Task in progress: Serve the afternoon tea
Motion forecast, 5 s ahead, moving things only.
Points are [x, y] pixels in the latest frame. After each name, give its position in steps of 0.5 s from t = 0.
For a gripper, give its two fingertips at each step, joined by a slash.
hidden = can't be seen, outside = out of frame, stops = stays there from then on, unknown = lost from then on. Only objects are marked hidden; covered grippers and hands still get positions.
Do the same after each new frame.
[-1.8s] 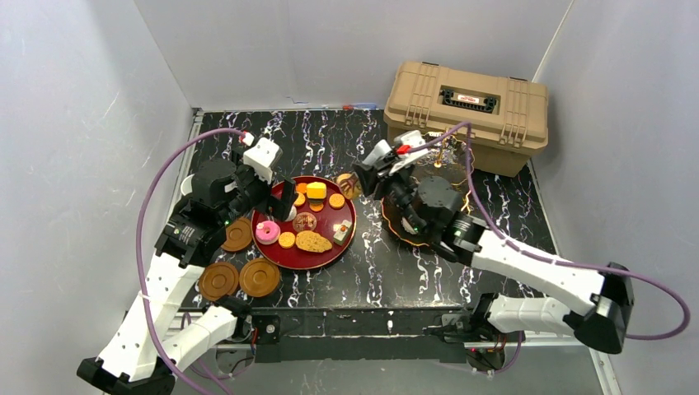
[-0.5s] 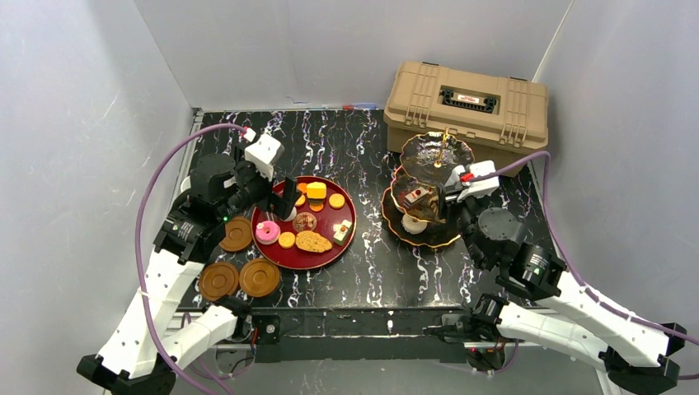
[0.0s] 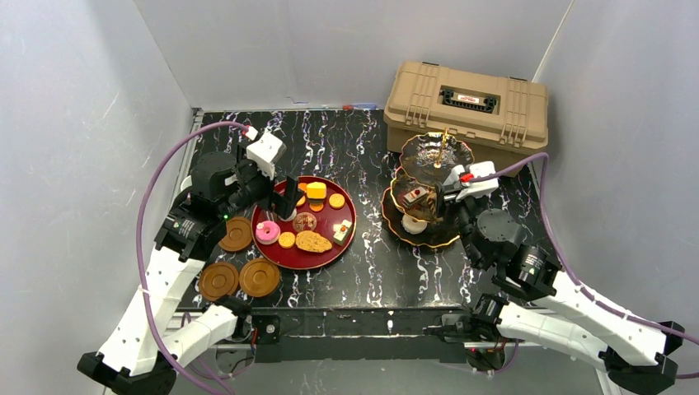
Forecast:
gold-rimmed tiered cake stand: [427, 192] [427, 192] [427, 192] [427, 192] [427, 192] [427, 192] [425, 192] [409, 186] [395, 180] stops
round golden pastry: [433, 204] [432, 204] [432, 204] [433, 204] [433, 204] [433, 204] [431, 204] [415, 198] [402, 192] stops
metal serving tongs: [446, 189] [446, 188] [451, 186] [465, 192] [477, 198] [483, 201] [488, 204] [484, 203] [479, 201] [437, 199] [353, 197]
chocolate cake slice: [414, 196] [414, 196] [414, 196] [414, 196] [414, 196] [414, 196] [411, 196] [396, 192] [382, 188] [382, 188] hidden
white donut: [414, 223] [414, 223] [414, 223] [414, 223] [414, 223] [414, 223] [412, 222] [398, 217] [386, 214] [386, 214] hidden
robot's left gripper: [273, 170]/[304, 191] [273, 169]/[304, 190] [275, 168]/[305, 190] [339, 132]/[364, 156] [426, 131]/[448, 161] [451, 141]/[459, 149] [448, 139]/[449, 140] [429, 134]/[430, 135] [405, 121]/[421, 136] [376, 113]/[405, 141] [264, 119]/[301, 135]
robot's right gripper: [437, 182]/[454, 179] [435, 183]/[456, 179] [445, 176]/[457, 174] [446, 187]/[458, 184] [461, 195]/[472, 192] [473, 195]/[484, 193] [475, 196]/[486, 193] [472, 196]/[483, 194] [466, 193]/[477, 190] [427, 195]/[437, 190] [335, 202]/[342, 196]

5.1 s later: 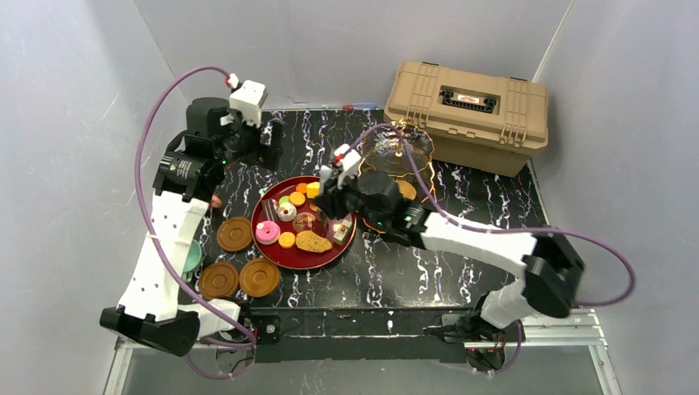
pink donut: [268, 231] [268, 231] [268, 231] [268, 231] [268, 231] [268, 231] [269, 229] [272, 224] [311, 226] [372, 229] [382, 228]
metal serving tongs: [327, 196] [285, 204] [267, 207] [267, 207] [266, 208] [264, 211] [266, 209] [272, 203] [313, 207] [376, 211] [389, 211]
robot's left gripper: [247, 137]/[283, 149] [203, 173]/[240, 173] [206, 176]/[242, 174] [205, 174]/[241, 172] [205, 173]/[241, 171] [206, 173]/[243, 171] [207, 174]/[243, 171] [207, 173]/[243, 170] [206, 168]/[242, 166] [205, 160]/[242, 157] [206, 158]/[243, 154]
robot's right gripper: [312, 199]/[319, 193] [263, 198]/[270, 192] [257, 205]/[267, 197] [257, 206]/[268, 195] [253, 207]/[265, 195] [253, 209]/[266, 197] [252, 211]/[264, 200] [261, 208]/[272, 196] [306, 206]/[318, 194] [369, 209]/[384, 199] [396, 208]/[412, 201]

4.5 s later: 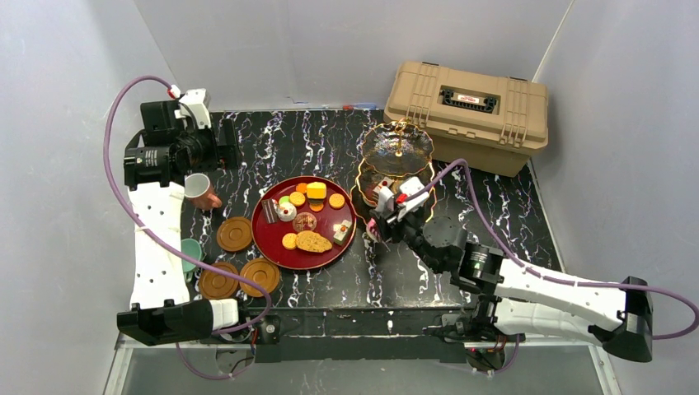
pink donut: [376, 229] [382, 227] [388, 226] [395, 224] [401, 222] [407, 220] hidden hidden hidden hidden hidden
metal serving tongs: [380, 212] [390, 211] [399, 211] [409, 210] [418, 210] [428, 210] [383, 203] [336, 196] [297, 190] [274, 186] [273, 186]
robot's left gripper: [205, 160]/[242, 157] [206, 158]/[243, 154] [206, 158]/[243, 154] [207, 158]/[243, 154] [207, 158]/[243, 154] [207, 158]/[243, 154] [209, 158]/[245, 154] [237, 182]/[267, 190] [248, 200]/[274, 226] [238, 193]/[263, 218] [258, 204]/[266, 215]
robot's right gripper: [371, 210]/[386, 200] [397, 208]/[413, 201] [407, 200]/[424, 196] [408, 198]/[425, 195] [408, 199]/[429, 195] [417, 198]/[425, 196] [408, 192]/[415, 189] [343, 187]/[349, 183] [269, 152]/[276, 148] [258, 149]/[265, 146] [256, 151]/[262, 148]

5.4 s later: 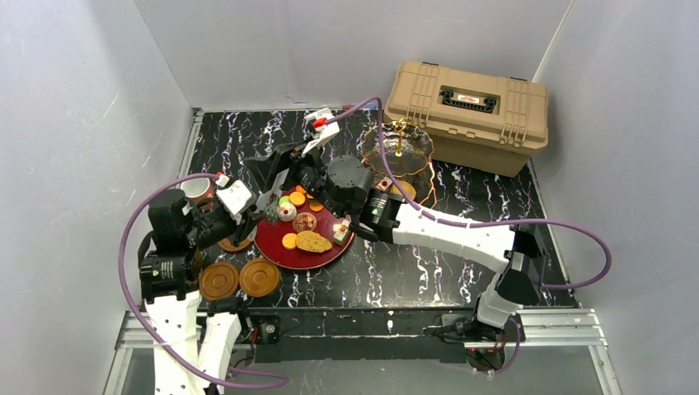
metal serving tongs: [276, 188] [275, 187] [279, 188] [287, 191] [295, 193] [303, 196] [311, 199] [319, 201] [327, 204] [335, 206] [339, 207]
robot's left gripper: [260, 206]/[265, 212] [261, 204]/[266, 209] [261, 204]/[266, 210] [253, 198]/[271, 218] [245, 192]/[273, 216] stops
robot's right gripper: [245, 158]/[273, 147] [265, 177]/[292, 163] [251, 192]/[270, 181] [256, 192]/[268, 185] [283, 188]/[295, 181] [320, 188]/[332, 183] [333, 199]/[345, 195] [336, 199]/[349, 195] [339, 202]/[352, 199] [331, 199]/[345, 196] [325, 202]/[343, 196]

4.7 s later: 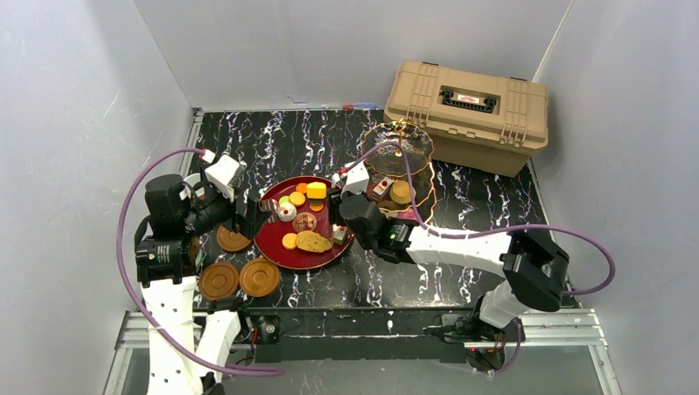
robot's right gripper: [327, 200]/[343, 195] [327, 200]/[341, 196] [328, 198]/[340, 194] [329, 198]/[341, 194] [336, 180]/[348, 175] [326, 197]/[337, 191] [327, 195]/[341, 189] [327, 198]/[341, 193] [326, 199]/[338, 194] [330, 204]/[341, 199] [333, 205]/[343, 201]

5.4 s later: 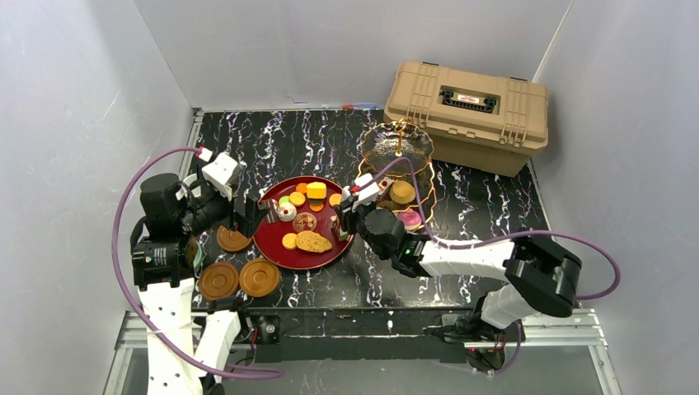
green layered cake slice: [341, 228] [365, 217] [405, 211] [428, 197] [429, 192] [424, 189] [423, 187] stops
metal serving tongs: [344, 211] [372, 202] [413, 195] [434, 183] [438, 176] [436, 170] [435, 169] [439, 169] [438, 171] [434, 168] [432, 169]
robot's right gripper: [335, 204]/[344, 199] [355, 186]/[365, 181] [405, 185]/[417, 182] [431, 170]/[444, 169] [437, 157]/[449, 157] [432, 155]/[444, 156] [429, 156]/[447, 157] [437, 157]/[449, 157] [431, 163]/[443, 162] [431, 155]/[442, 154] [426, 161]/[446, 158]

